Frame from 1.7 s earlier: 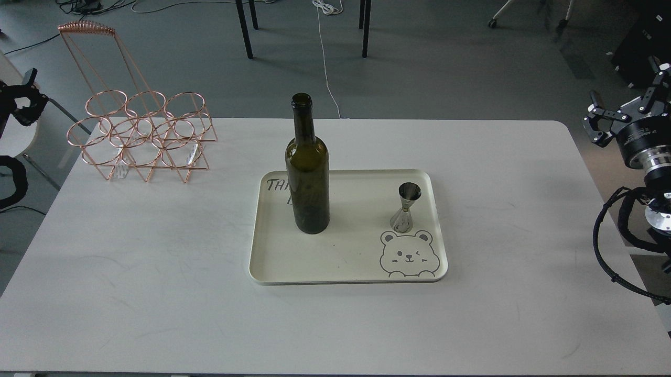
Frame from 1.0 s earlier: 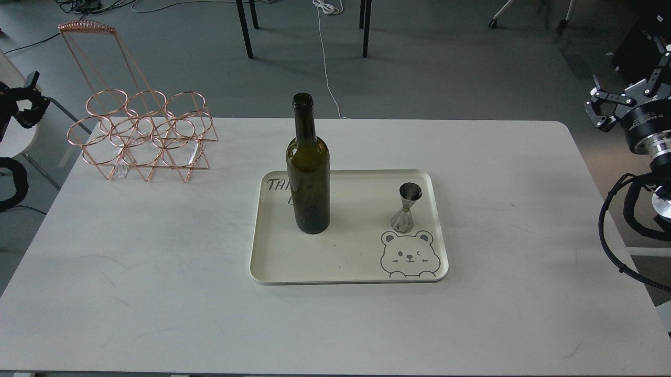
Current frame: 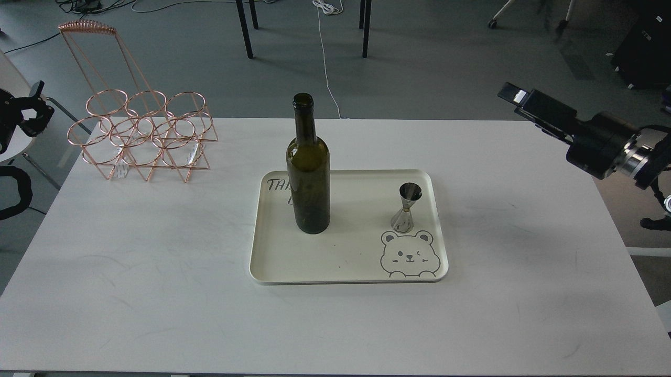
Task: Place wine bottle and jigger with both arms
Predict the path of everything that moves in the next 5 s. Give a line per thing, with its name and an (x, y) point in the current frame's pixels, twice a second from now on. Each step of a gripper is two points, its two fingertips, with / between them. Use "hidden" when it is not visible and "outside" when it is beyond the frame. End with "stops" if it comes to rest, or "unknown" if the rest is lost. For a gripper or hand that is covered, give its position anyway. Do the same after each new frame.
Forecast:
steel jigger: (406, 207) (406, 207) (406, 207) (405, 208) (426, 200) (481, 178) (535, 159) (540, 185) (536, 201) stops
robot's left gripper: outside/(35, 80) outside/(38, 85) outside/(30, 86) outside/(24, 85) outside/(22, 85) outside/(11, 83) outside/(10, 83) outside/(12, 81) outside/(12, 80) outside outside/(26, 56)
robot's right gripper: (497, 97)/(513, 112) (454, 192)/(480, 184) (412, 227)/(434, 207) (391, 217)/(404, 205) (397, 208)/(400, 205) (417, 163)/(420, 160) (527, 157)/(531, 156) (534, 190)/(544, 188) (524, 199)/(545, 195) (541, 211)/(573, 208) (646, 78)/outside

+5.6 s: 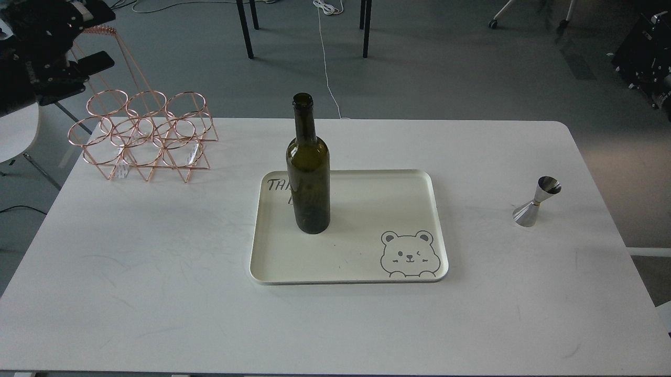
dark green wine bottle: (307, 174) (307, 174) (307, 174) (305, 171) (272, 130) (186, 84) (129, 68) (149, 83) (155, 97) (162, 111) (165, 117)
robot's left gripper: (122, 15)/(119, 58) (261, 129)/(228, 105) (313, 127)/(285, 108) (315, 112)/(304, 105) (291, 67)/(283, 63) outside outside (122, 3)/(113, 1) (152, 35)/(140, 32) (159, 47)/(128, 42) (144, 9)/(105, 14)
robot's right gripper: (648, 10)/(632, 53) outside/(642, 54) outside/(645, 60) outside/(650, 58) outside/(650, 59) outside/(650, 60) outside/(660, 60) outside/(659, 68) outside/(658, 68) outside/(659, 68) outside/(666, 68)

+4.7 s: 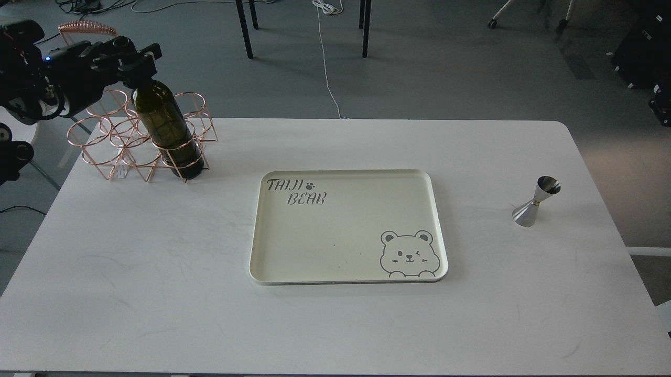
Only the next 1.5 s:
robot's left gripper: (159, 46)/(124, 41) outside outside outside/(24, 84)
robot's right gripper: outside/(659, 68) outside/(669, 68) outside outside/(666, 99)

